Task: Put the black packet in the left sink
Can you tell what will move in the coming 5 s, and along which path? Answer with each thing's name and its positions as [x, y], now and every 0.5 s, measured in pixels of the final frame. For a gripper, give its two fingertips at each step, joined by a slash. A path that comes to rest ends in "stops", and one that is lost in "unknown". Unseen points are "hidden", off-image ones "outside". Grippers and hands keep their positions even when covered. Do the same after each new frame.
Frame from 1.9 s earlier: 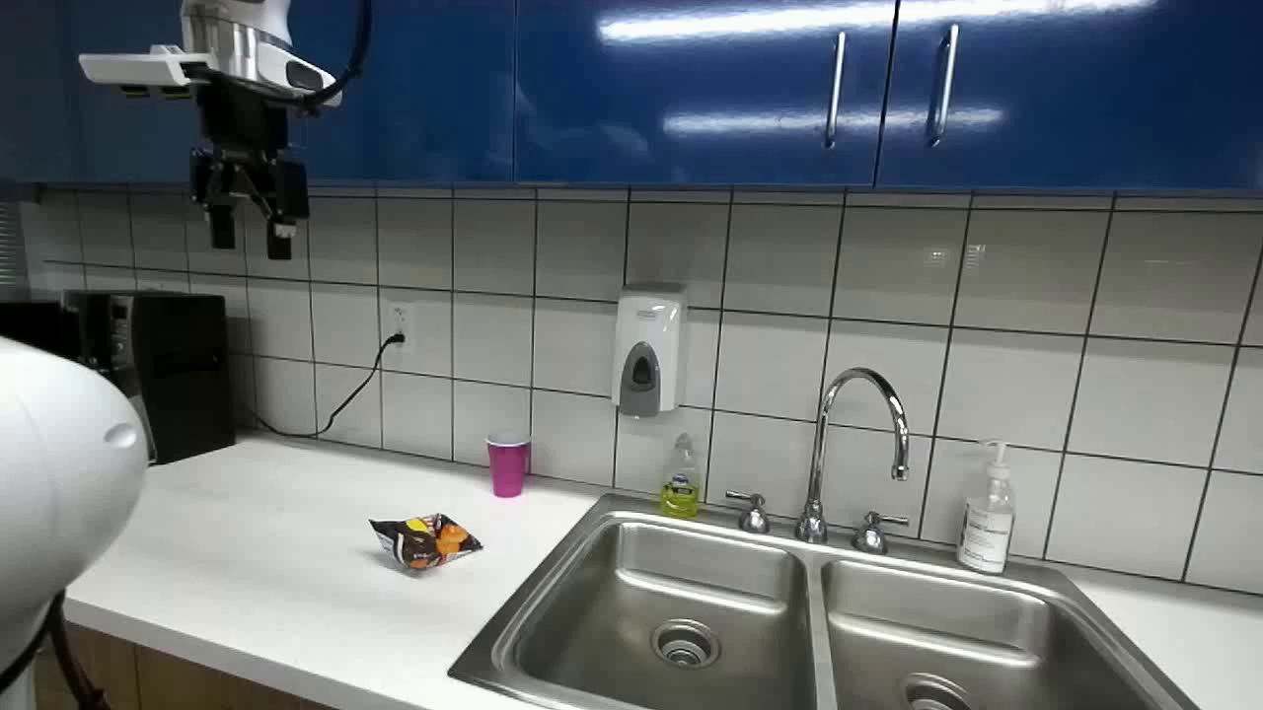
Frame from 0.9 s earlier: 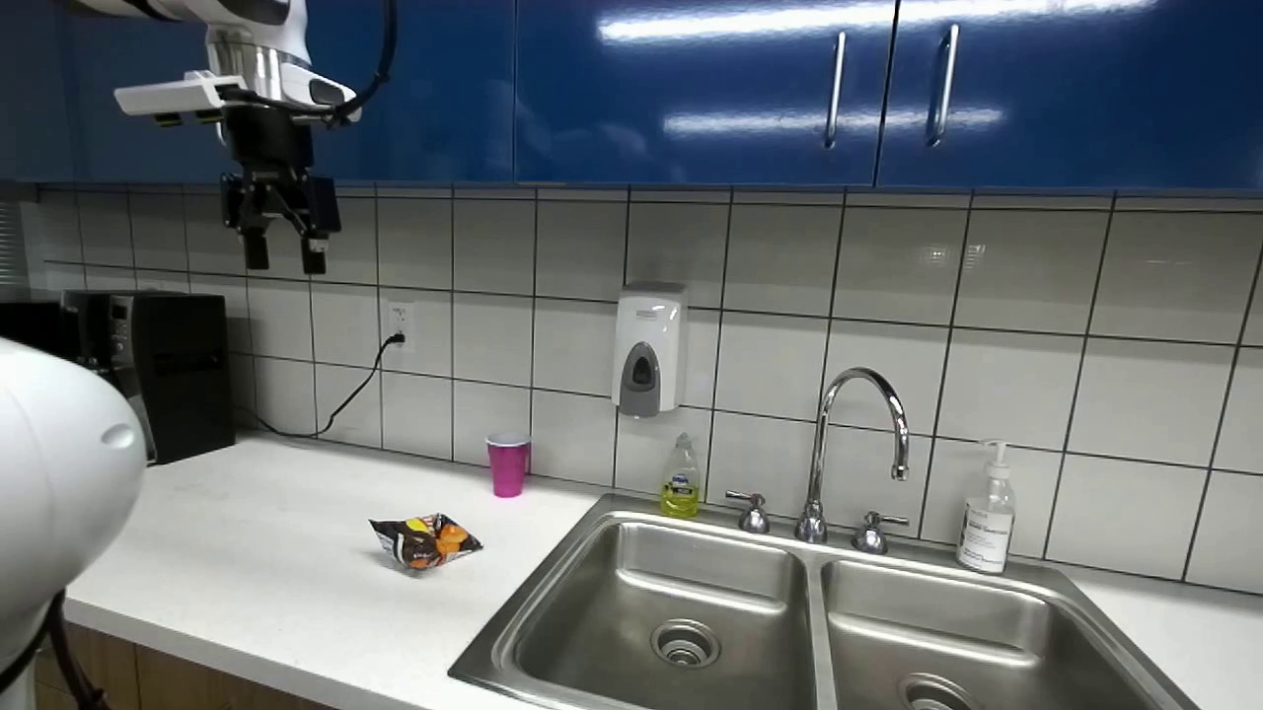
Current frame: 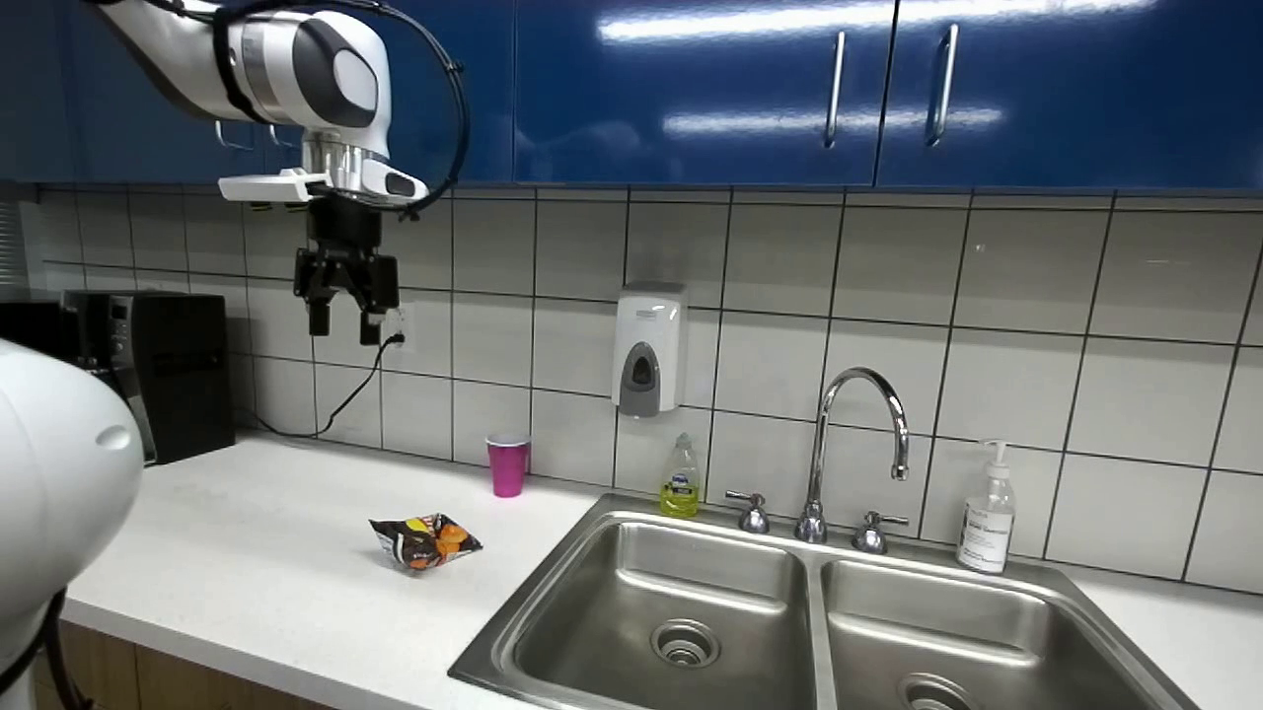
gripper: [372, 344]/[321, 336] [360, 386]/[308, 377] [372, 438]/[322, 426] [377, 469]/[327, 456] [399, 471]/[349, 460] [429, 475]/[383, 464] [460, 486]/[418, 475] [458, 505]/[415, 495] [456, 517]/[412, 506] [454, 525]/[411, 514] [453, 532]/[412, 522]

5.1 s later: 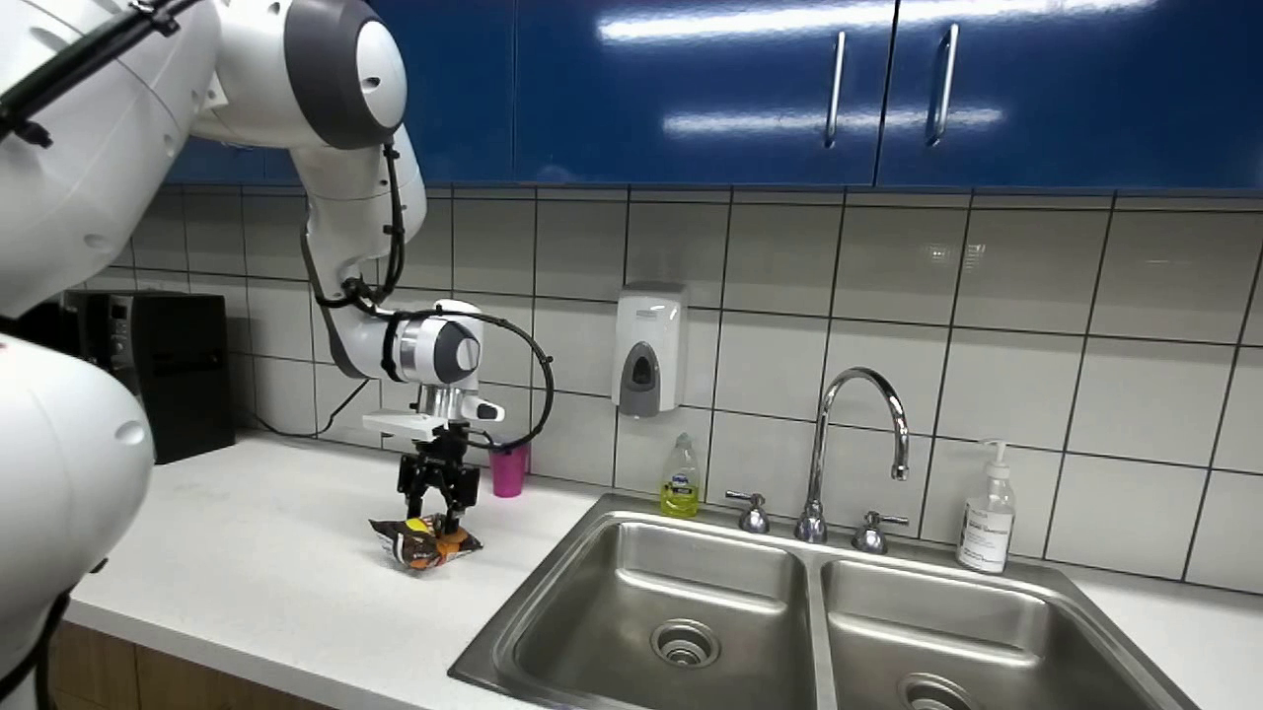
black snack packet: [424, 540] [424, 542] [426, 542] [428, 524] [445, 504] [462, 485] [480, 465] [512, 495] [545, 525] [577, 555] [596, 600]
gripper: [451, 533]/[413, 523] [440, 532]/[426, 529] [433, 530]/[433, 530] [435, 512]/[435, 512] [425, 469]/[425, 468] [438, 456]/[438, 456] [485, 451]/[485, 451] [521, 464]/[520, 464] [553, 491]/[552, 491] [583, 539]/[583, 538] [606, 588]/[605, 587]

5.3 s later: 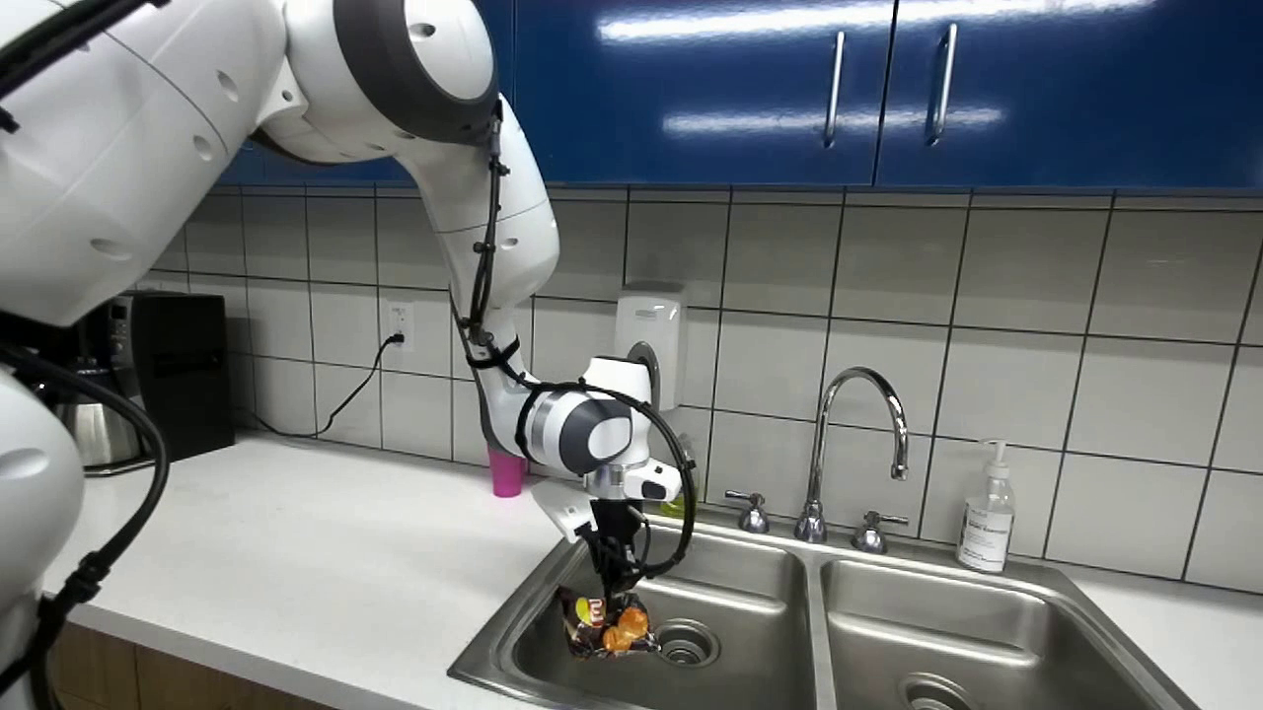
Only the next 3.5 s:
black snack packet: [606, 623] [613, 654] [617, 669] stops
gripper: [612, 610]/[612, 609] [619, 643]/[619, 642] [623, 661]/[622, 661] [628, 657]/[616, 643] [627, 600]/[599, 572] [610, 573]/[574, 546] [575, 548]/[531, 526] [542, 543]/[491, 522]

